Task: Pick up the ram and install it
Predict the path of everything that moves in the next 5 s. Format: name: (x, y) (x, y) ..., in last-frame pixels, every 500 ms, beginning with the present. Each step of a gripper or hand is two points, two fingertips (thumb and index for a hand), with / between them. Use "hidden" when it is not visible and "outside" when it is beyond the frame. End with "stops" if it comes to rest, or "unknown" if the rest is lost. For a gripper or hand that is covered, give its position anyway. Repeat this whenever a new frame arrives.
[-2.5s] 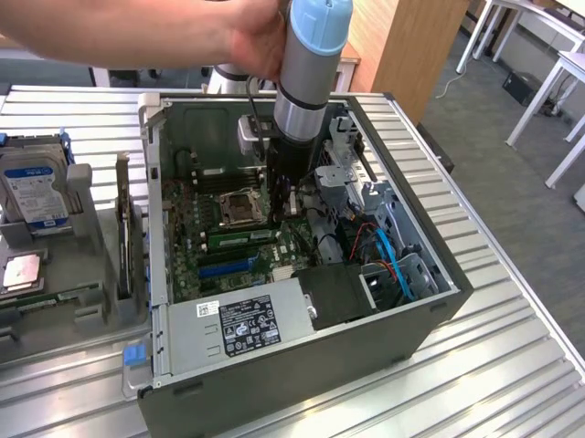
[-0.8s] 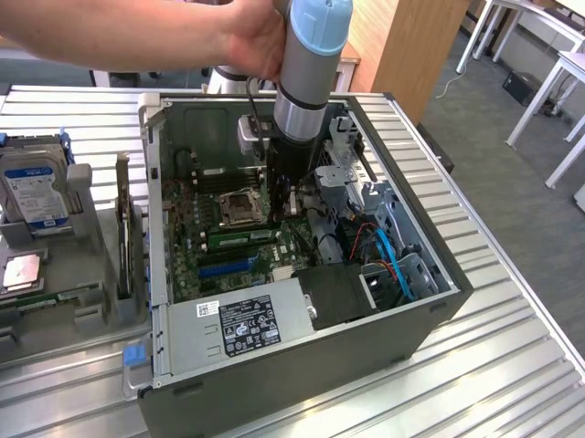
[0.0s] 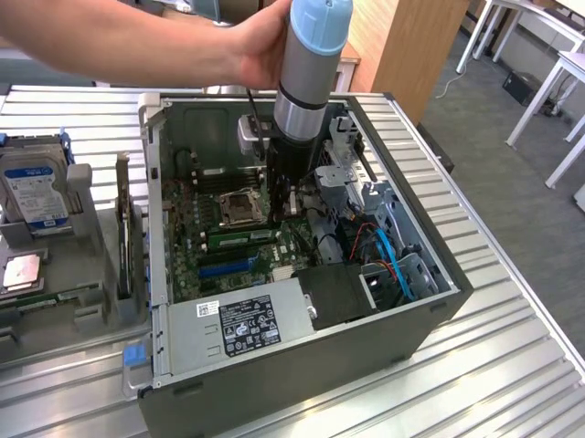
black robot gripper: (273, 228)/(272, 224) (274, 228)/(273, 223) (274, 227)/(273, 222) (274, 226)/(273, 222) (275, 224)/(274, 219) (275, 223)/(274, 218) (275, 223)/(274, 218) (276, 221)/(275, 216) (277, 218)/(276, 214) (278, 216)/(277, 211) (279, 208)/(278, 203)
human hand: (292, 2)/(296, 38) (291, 2)/(296, 37) (291, 1)/(296, 35) (291, 1)/(296, 33) (282, 0)/(294, 24) (282, 0)/(294, 21) (282, 0)/(294, 22) (281, 0)/(294, 18) (279, 0)/(294, 13) (276, 0)/(294, 8) outside

